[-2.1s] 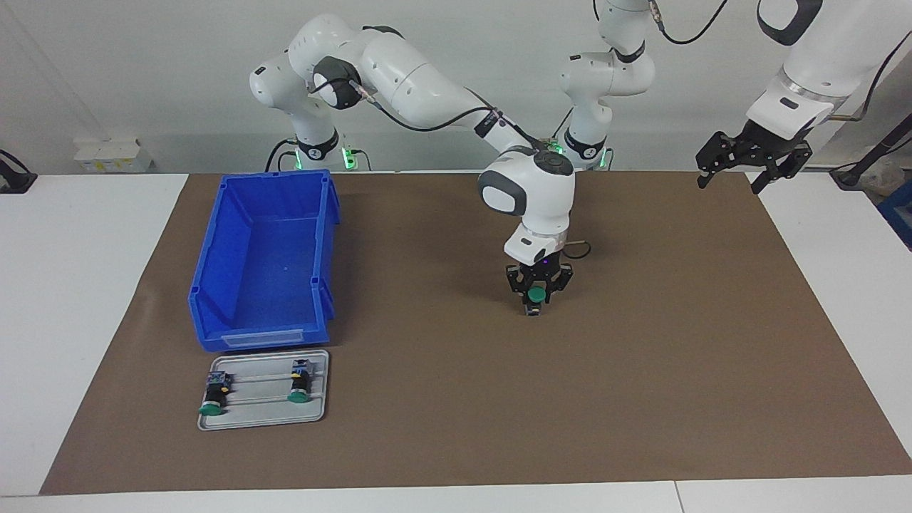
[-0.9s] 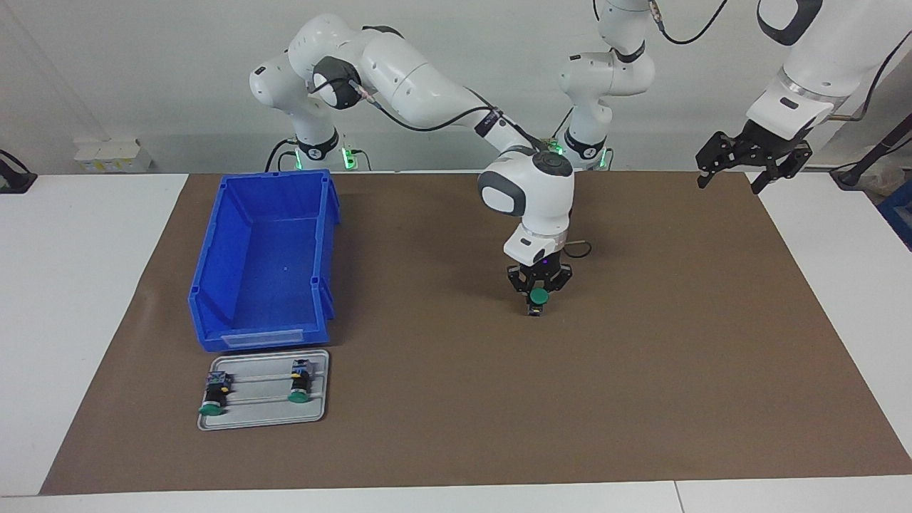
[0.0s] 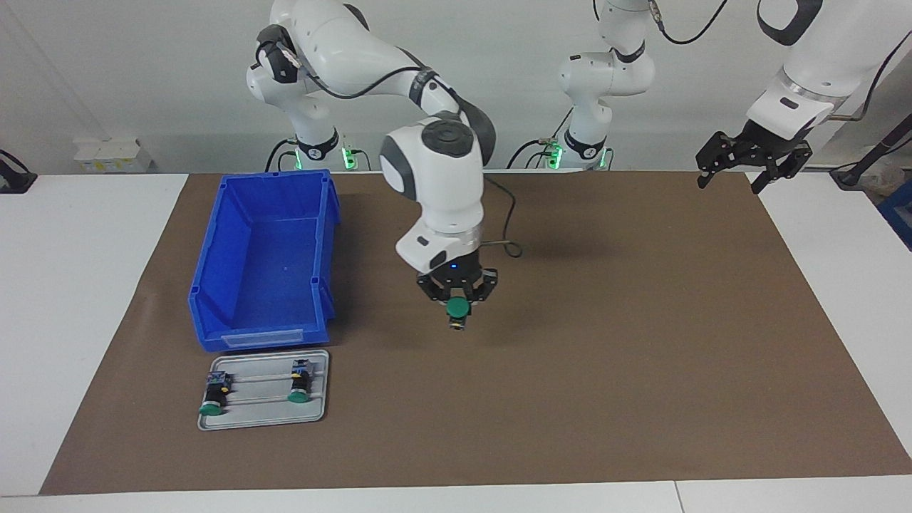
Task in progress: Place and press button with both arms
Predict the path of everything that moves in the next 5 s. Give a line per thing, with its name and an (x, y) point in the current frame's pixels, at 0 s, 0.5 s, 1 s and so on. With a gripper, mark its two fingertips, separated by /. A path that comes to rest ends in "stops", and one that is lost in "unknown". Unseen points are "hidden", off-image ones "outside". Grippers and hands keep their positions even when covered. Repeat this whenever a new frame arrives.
green push button: (457, 312) (344, 300) (258, 281) (269, 285) (270, 287) (272, 293) (275, 297) stops
robot's right gripper: (448, 311)/(465, 312) (331, 297)/(349, 297) (258, 280)/(275, 278) (270, 283)/(286, 282) (271, 291)/(286, 290) (272, 296)/(286, 295) (276, 301)/(290, 300) (275, 300)/(294, 300) (265, 297)/(302, 296) (254, 285)/(293, 284) (235, 259)/(279, 256)

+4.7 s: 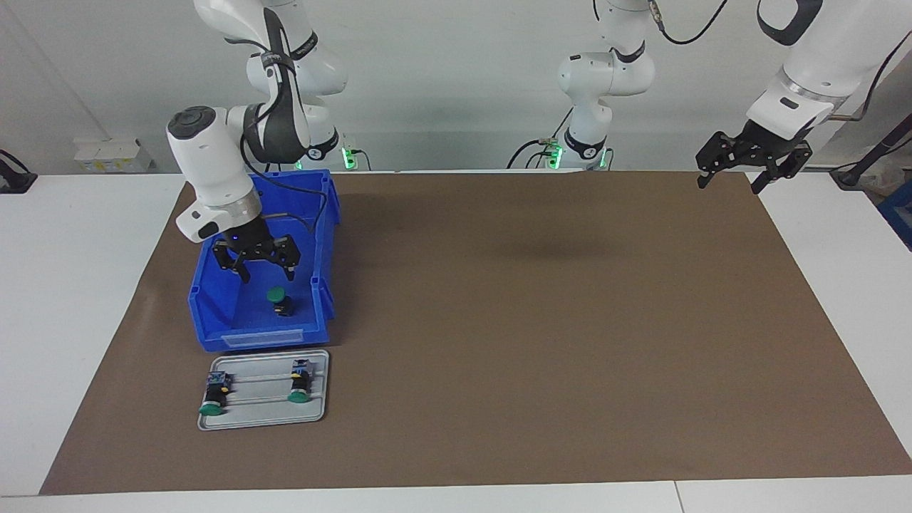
robot's right gripper: (246, 276)/(287, 274) (223, 245)/(270, 242) (222, 232)/(273, 229) (224, 228)/(277, 224) (220, 228)/(272, 228) stops

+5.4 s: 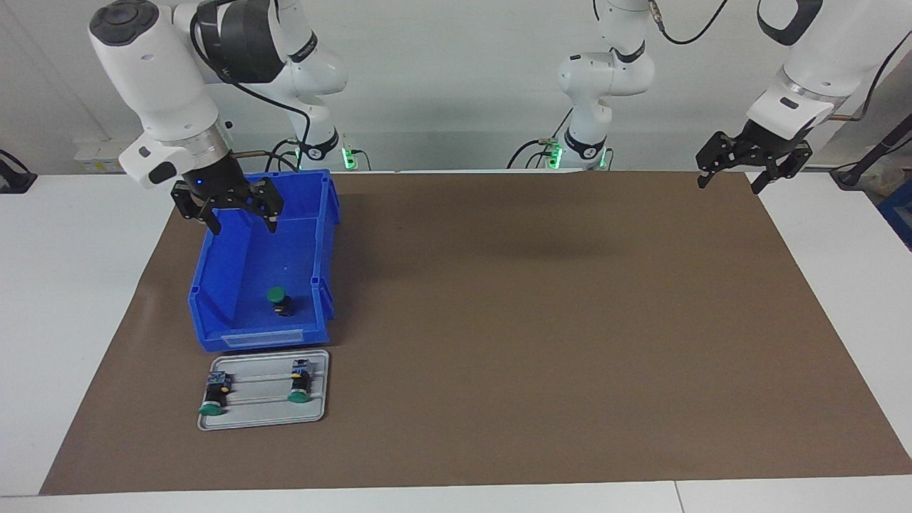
robot's right gripper: (219, 231)/(271, 229) (230, 221)/(280, 219) (228, 221)/(278, 220) (228, 221)/(278, 220) (228, 221)/(278, 220) (225, 219)/(276, 217) (197, 174)/(252, 173) (196, 170)/(251, 169) (197, 172)/(252, 171) (208, 199)/(261, 202) (193, 203)/(244, 209)

